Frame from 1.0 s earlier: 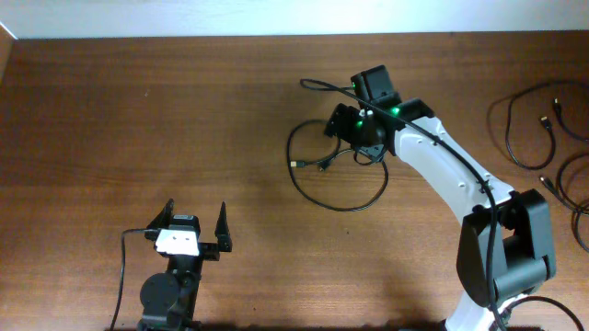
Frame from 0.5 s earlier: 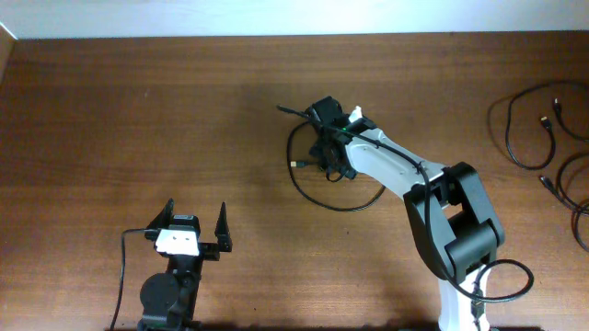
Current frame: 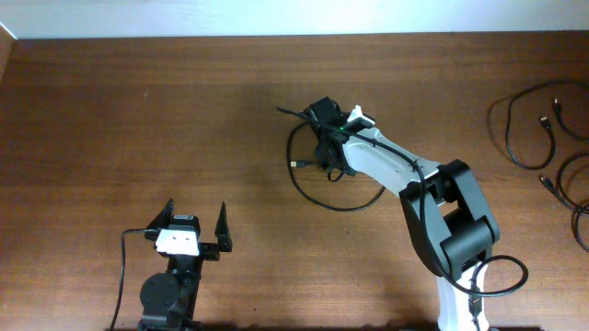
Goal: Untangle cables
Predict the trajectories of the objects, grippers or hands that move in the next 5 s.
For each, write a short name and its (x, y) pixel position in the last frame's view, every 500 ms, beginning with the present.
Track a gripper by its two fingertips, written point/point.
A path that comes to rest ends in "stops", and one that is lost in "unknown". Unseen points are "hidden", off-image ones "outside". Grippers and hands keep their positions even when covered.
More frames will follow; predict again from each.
looped black USB cable: (337, 165) (340, 169) (344, 165) (476, 146) (529, 154) (524, 153) hidden hidden hidden (524, 153) (524, 153)
curved black cable: (551, 122) (551, 122) (551, 122) (553, 123) (563, 125) stops
coiled black cable: (572, 198) (572, 198) (572, 198) (572, 198) hidden hidden hidden hidden hidden (583, 211) (583, 211)
robot's right gripper: (333, 150)/(348, 159) (341, 155)/(354, 161) (353, 152)/(353, 153) (513, 145)/(513, 145) (510, 142)/(518, 148) (480, 120)/(502, 128) (430, 140)/(484, 151) (430, 141)/(484, 151) (431, 114)/(484, 125) (425, 157)/(471, 155) (430, 184)/(475, 182)

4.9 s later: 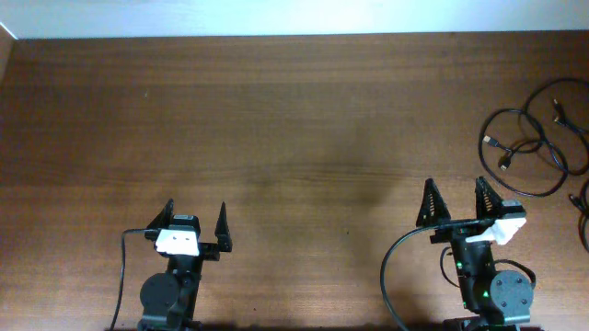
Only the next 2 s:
robot's right gripper: (430, 179)/(476, 177) (422, 199)/(466, 199) (419, 202)/(469, 195) stops

